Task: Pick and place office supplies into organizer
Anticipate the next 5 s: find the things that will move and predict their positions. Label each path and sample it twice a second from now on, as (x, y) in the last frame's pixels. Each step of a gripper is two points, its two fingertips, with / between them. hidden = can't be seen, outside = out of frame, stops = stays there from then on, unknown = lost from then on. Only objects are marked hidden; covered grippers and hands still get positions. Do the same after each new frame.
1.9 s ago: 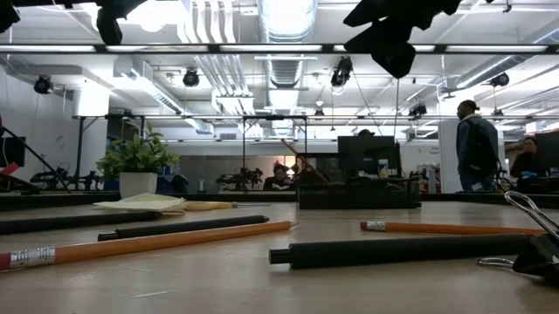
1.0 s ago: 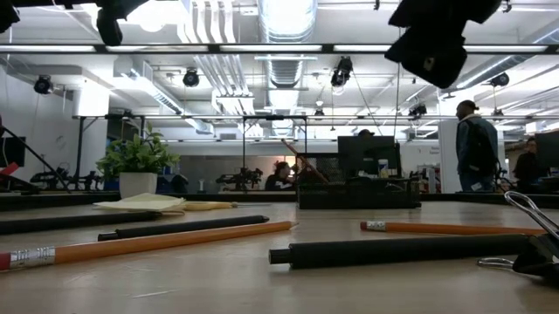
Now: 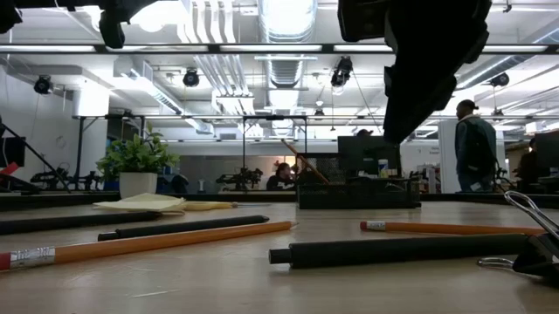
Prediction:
robot's right gripper: (389, 133)/(388, 145) (365, 150)/(366, 161) (377, 171)/(375, 180) (348, 181)/(350, 190) (364, 208)/(365, 211) (374, 235)/(374, 235) (410, 242)/(406, 242) (399, 240)/(397, 238) stops

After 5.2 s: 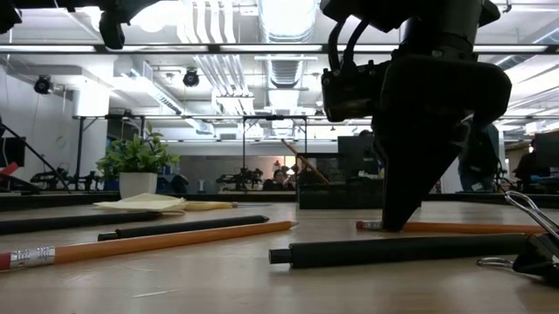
orange pencil with eraser: (461, 228) (472, 214) (458, 190) (444, 166) (403, 141) (344, 114) (292, 91) (269, 86) (245, 80) (246, 82) (254, 79)
robot's left gripper: outside outside outside outside (172, 0)/outside (172, 1)/outside (172, 1)/outside (172, 1)/outside (173, 3)/outside (172, 4)/outside (176, 9)/outside
robot's right gripper: (392, 235)/(391, 235) (400, 217)/(400, 217) (384, 193)/(384, 193) (362, 169)/(362, 169) (311, 124)/(311, 124) (266, 85)/(266, 86) (224, 45)/(224, 45) (217, 47)/(217, 47) (211, 32)/(211, 33) (221, 42)/(221, 42) (230, 26)/(230, 26)

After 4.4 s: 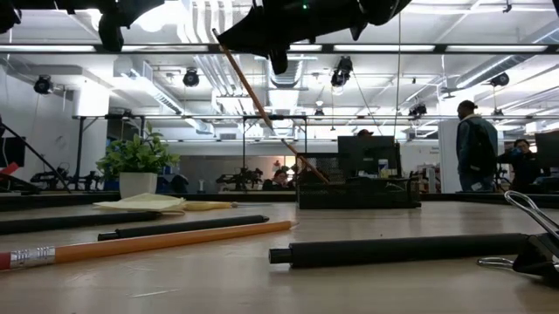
orange pencil with eraser: (245, 82) (253, 79) (260, 77) (260, 81) (267, 88) (277, 90) (288, 99) (297, 114) (300, 119) (305, 129) (308, 134)
robot's right gripper: (220, 41)/(220, 42) (228, 30)/(228, 30) (235, 40)/(235, 40) (239, 44)/(239, 45) (248, 57)/(248, 57) (258, 58)/(258, 58) (270, 68)/(271, 68) (279, 86)/(279, 87) (281, 91)/(281, 91) (287, 104)/(287, 104) (289, 109)/(289, 109)

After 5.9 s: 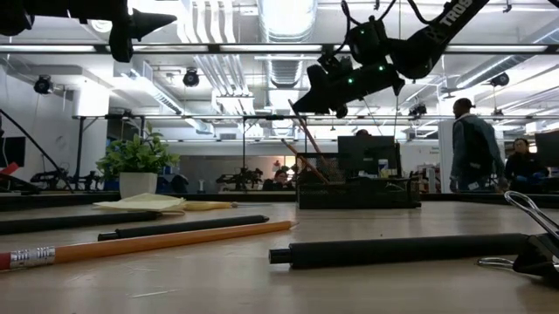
orange pencil with eraser: (310, 136) (310, 138) (310, 144) (311, 150) (315, 158) (315, 161) (310, 161) stops
robot's right gripper: (292, 108)/(292, 108) (296, 111)/(296, 111) (293, 114)/(293, 114) (293, 126)/(293, 126) (296, 138)/(297, 138) (297, 140)/(298, 140) (296, 140)/(299, 141) (295, 130)/(298, 133) (291, 90)/(292, 95) (307, 66)/(306, 72) (317, 39)/(315, 48)

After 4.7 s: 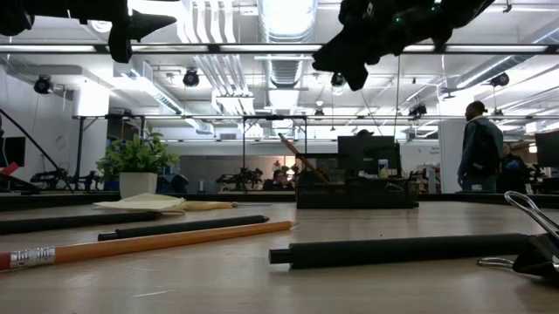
robot's left gripper: (176, 12)/outside (181, 18)/(183, 0) (188, 23)/(190, 5) (188, 21)/(190, 2) (190, 24)/(193, 6) (191, 26)/(194, 8) (192, 26)/(195, 9) (193, 27)/(195, 9) stops
robot's right gripper: (312, 59)/(311, 65) (322, 38)/(320, 48) outside/(325, 16) outside/(328, 7) outside/(335, 14) outside/(362, 15) outside outside/(509, 74) (553, 110)/(474, 155) outside/(507, 220) outside/(521, 218)

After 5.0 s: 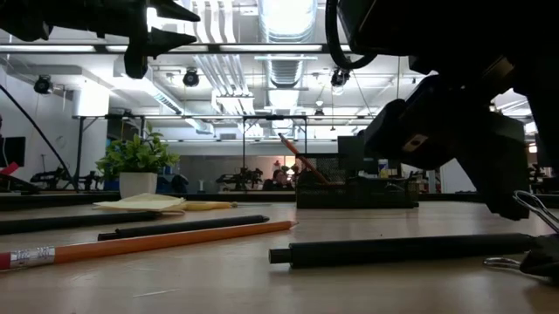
black binder clip: (543, 247) (551, 249) (549, 249) (541, 244) (536, 240) (531, 225) (521, 160) (478, 89) (403, 60) (340, 53) (300, 71)
robot's right gripper: outside/(521, 218) outside/(540, 220) outside/(536, 232) outside/(548, 229) (556, 227)/(555, 227) (550, 207)/(550, 207) (524, 139)/(524, 139) (485, 60)/(485, 60) (425, 35)/(425, 35) (336, 36)/(336, 36) (298, 67)/(298, 67)

